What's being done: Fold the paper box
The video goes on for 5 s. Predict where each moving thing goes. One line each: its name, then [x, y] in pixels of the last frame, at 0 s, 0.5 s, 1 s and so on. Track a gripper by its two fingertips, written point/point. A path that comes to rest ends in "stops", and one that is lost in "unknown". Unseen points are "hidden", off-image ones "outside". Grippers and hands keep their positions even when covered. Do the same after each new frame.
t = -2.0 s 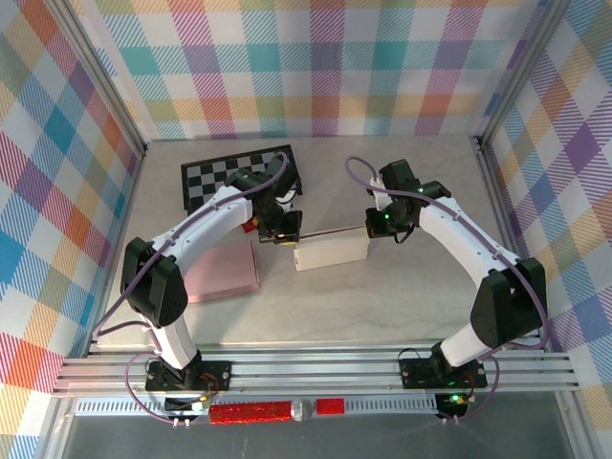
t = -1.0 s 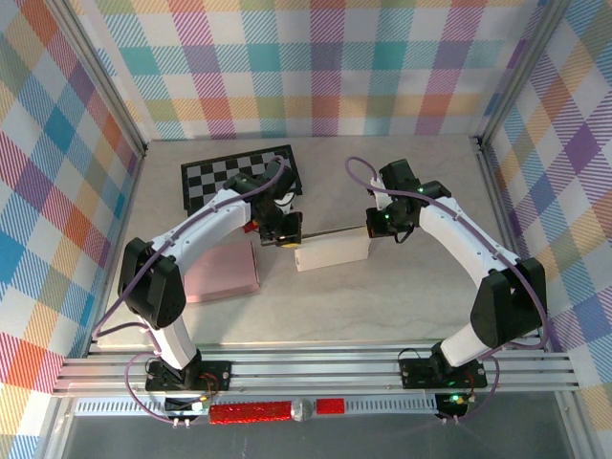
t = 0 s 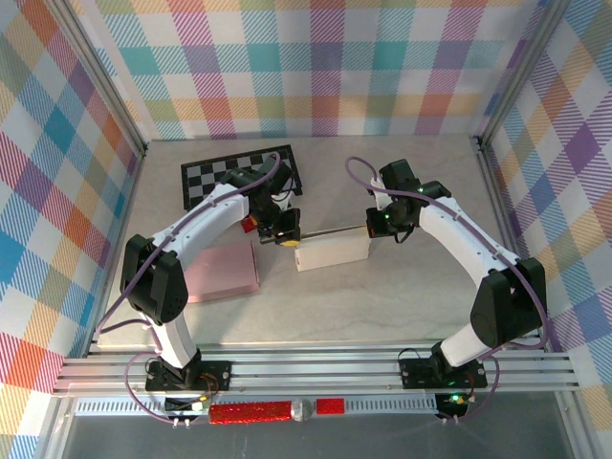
robot's right gripper: [371, 230]/[371, 230] [370, 229]/[371, 229] [370, 229]/[370, 229] [370, 229]/[370, 229] [369, 229]/[369, 229] [367, 230]/[368, 230] [367, 231]/[367, 231] [368, 235]/[372, 235] [365, 226]/[384, 232] [357, 224]/[368, 245] [356, 227]/[362, 243]

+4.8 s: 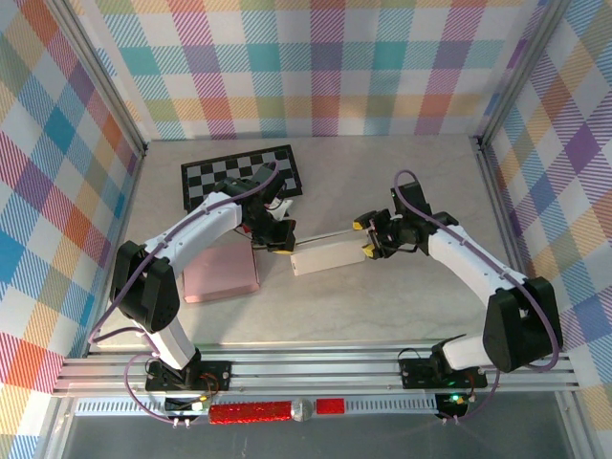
robot's left gripper: [290, 252]/[290, 252] [288, 253]/[294, 253] [273, 248]/[285, 238] [282, 246]/[294, 232] [287, 264]/[294, 238] [299, 261]/[301, 242] [296, 258]/[297, 244] [279, 252]/[281, 229] [283, 231]/[287, 225] [282, 246]/[288, 238] [282, 250]/[288, 243]

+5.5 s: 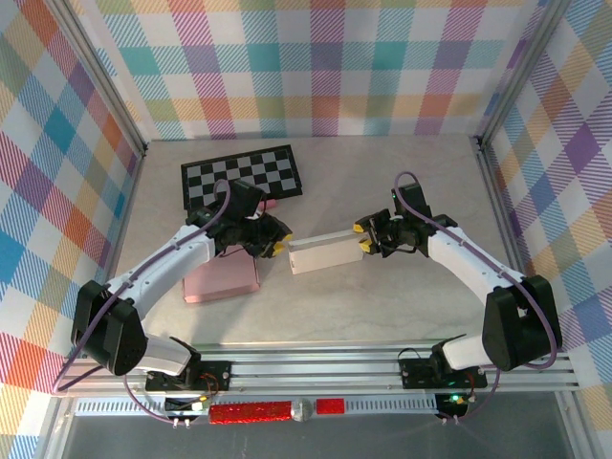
robot's left gripper: [283, 245]/[289, 238] [285, 246]/[290, 240] [285, 250]/[289, 245] [286, 252]/[290, 247] [282, 251]/[289, 244] [284, 255]/[291, 249] [284, 255]/[291, 249] [284, 255]/[291, 249] [284, 255]/[291, 250] [286, 254]/[291, 250] [287, 263]/[293, 260]
robot's right gripper: [356, 230]/[360, 242] [356, 229]/[360, 241] [356, 229]/[360, 242] [356, 229]/[361, 243] [356, 229]/[361, 243] [356, 230]/[361, 243] [362, 230]/[368, 243] [366, 228]/[373, 240] [366, 238]/[372, 250] [366, 239]/[372, 249] [369, 249]/[376, 258]

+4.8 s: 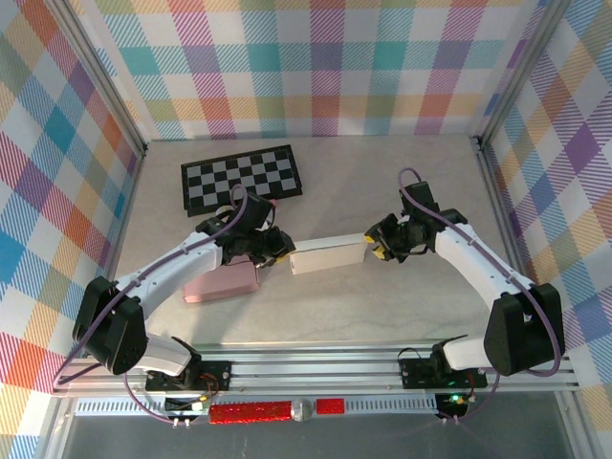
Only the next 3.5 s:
white paper box: [328, 253] [327, 266] stops
robot's left gripper: [286, 256]/[292, 252] [282, 291]/[288, 289] [280, 259]/[295, 253] [200, 226]/[235, 211] [154, 251]/[187, 235] [165, 241]/[196, 228] [172, 238]/[203, 227] [176, 232]/[206, 222]
robot's right gripper: [367, 241]/[373, 250] [378, 282]/[385, 290] [374, 246]/[389, 261] [411, 219]/[445, 235] [415, 236]/[450, 240] [411, 218]/[443, 221] [413, 226]/[445, 229] [414, 220]/[446, 224]

